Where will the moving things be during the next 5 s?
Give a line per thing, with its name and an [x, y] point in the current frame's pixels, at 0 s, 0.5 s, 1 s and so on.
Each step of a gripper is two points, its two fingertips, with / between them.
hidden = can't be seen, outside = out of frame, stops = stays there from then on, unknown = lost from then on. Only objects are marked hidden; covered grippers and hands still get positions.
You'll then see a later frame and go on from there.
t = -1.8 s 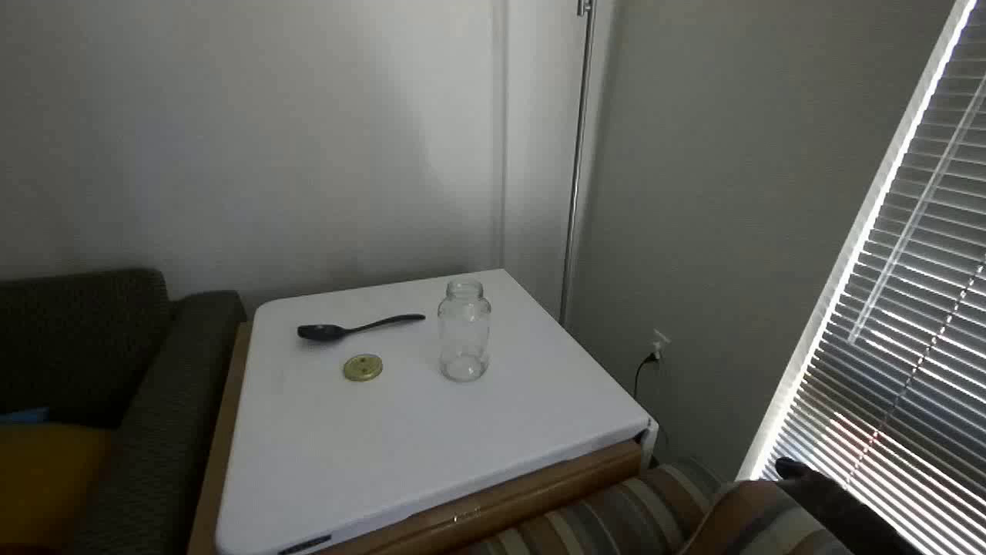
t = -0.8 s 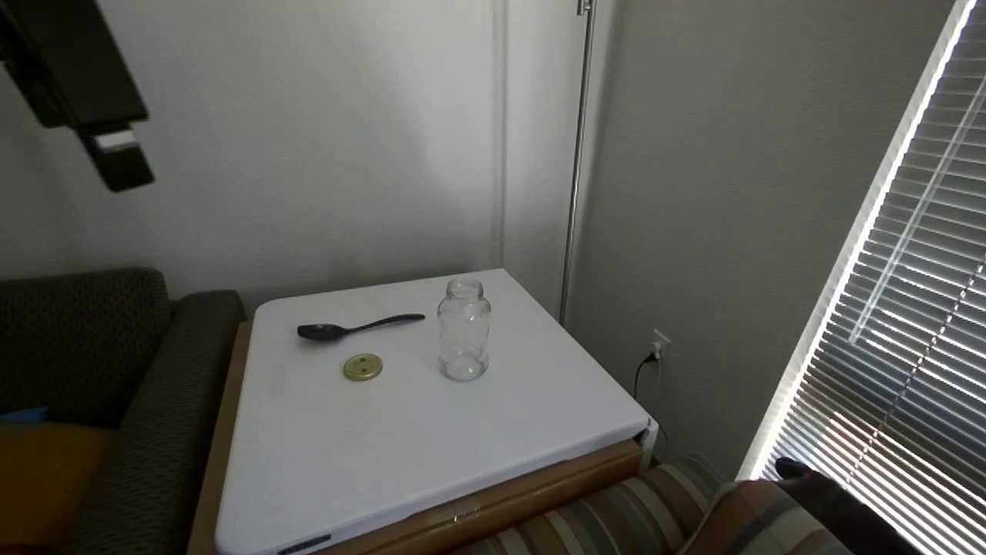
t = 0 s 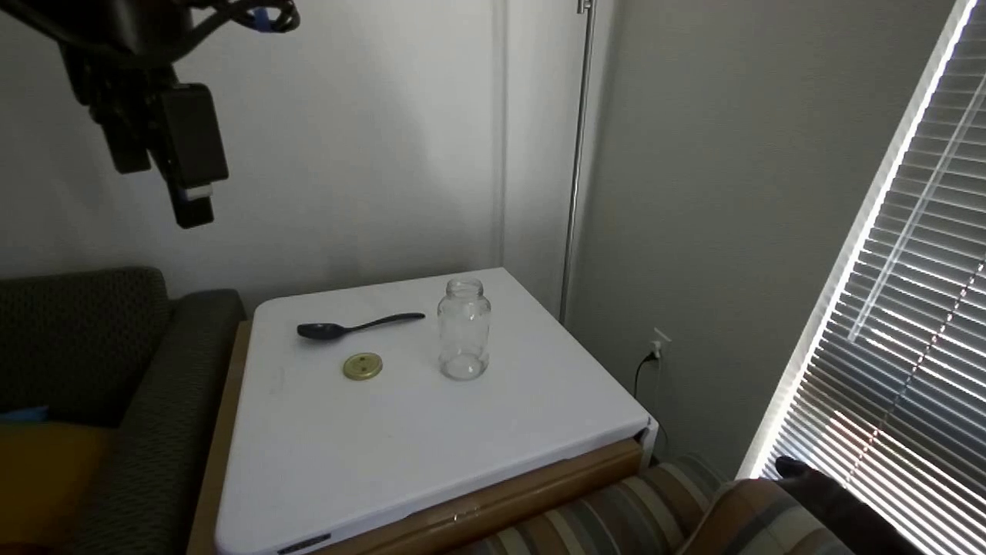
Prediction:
gripper: [203, 219]/[143, 172] [214, 232]/[157, 204] [293, 254]/[242, 232] [302, 267]/[251, 247] [289, 280]/[241, 262] [298, 307]/[255, 292] [301, 312]/[258, 298] [288, 325]/[245, 316] [306, 324]/[264, 323] [315, 329]/[274, 331] [319, 328]/[278, 333]

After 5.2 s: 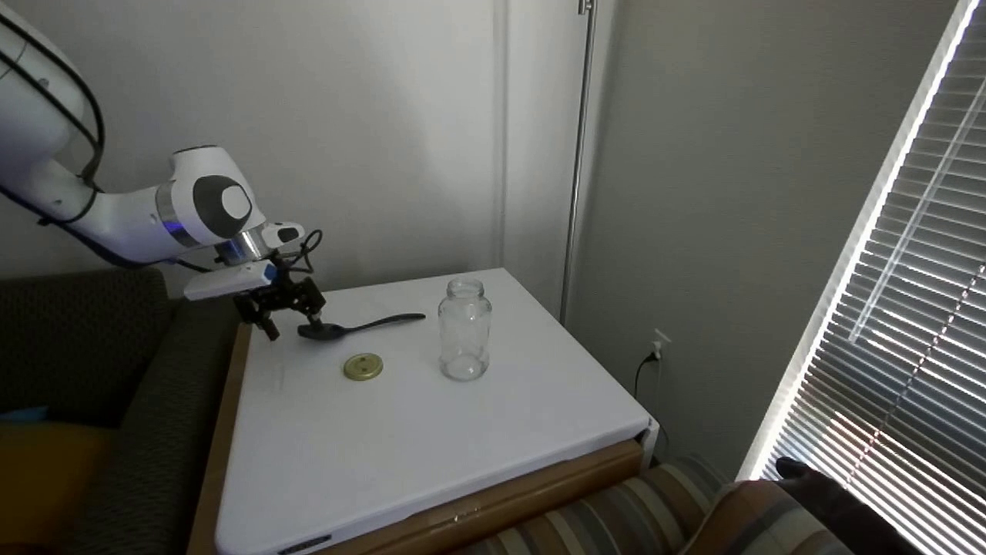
black serving spoon: [356, 328] [356, 328] [364, 327] [364, 327] [367, 325] [373, 323] [372, 317] [370, 305] [378, 282] [391, 254] [403, 226]
gripper: [318, 328]/[277, 336] [320, 326]/[280, 336] [346, 315]/[306, 332] [338, 318]/[298, 336] [339, 319]/[305, 335] [335, 326]/[322, 333] [333, 324]/[330, 326] [335, 311]/[332, 313] [341, 291]/[338, 293] [350, 276]/[347, 277] [365, 234]/[362, 236]

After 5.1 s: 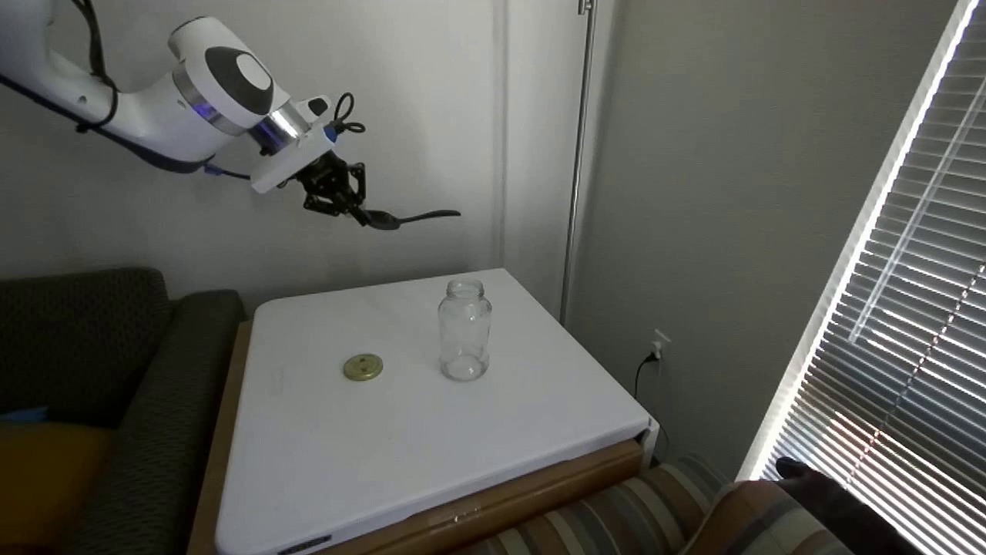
black serving spoon: [407, 219] [404, 202] [402, 185] [406, 159] [417, 130] [414, 130] [405, 147] [397, 165] [394, 187] [412, 200] [413, 202]
gripper: [368, 220]/[365, 221] [365, 170]/[362, 172] [358, 151]/[354, 152] [360, 142]/[357, 144] [363, 82]/[360, 83] [363, 81]/[359, 83] [358, 95]/[354, 95] [359, 106]/[355, 106] [364, 128]/[360, 127] [385, 150]/[382, 149] [389, 152]/[386, 151]

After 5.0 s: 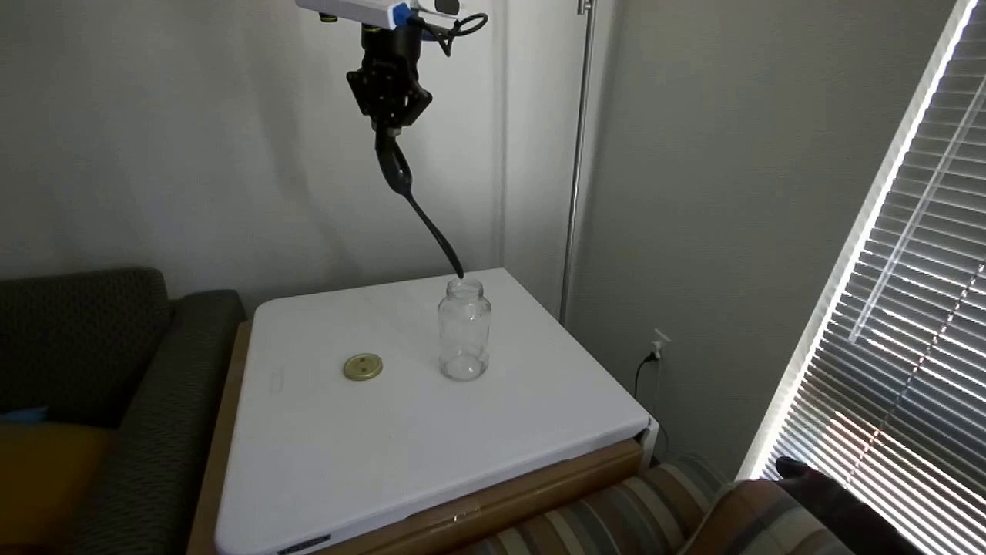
black serving spoon: [413, 202] [414, 204] [416, 205] [423, 224] [428, 245] [433, 271] [437, 296] [438, 309] [465, 318] stops
gripper: [389, 152]/[386, 151] [390, 152]/[387, 151] [394, 154]/[390, 153] [402, 169]/[399, 167] [405, 196]/[403, 194] [409, 222]/[406, 220] [408, 255]/[405, 253] [410, 265]/[407, 262] [452, 265]/[450, 263] [457, 267]/[455, 264] [463, 267]/[450, 251]

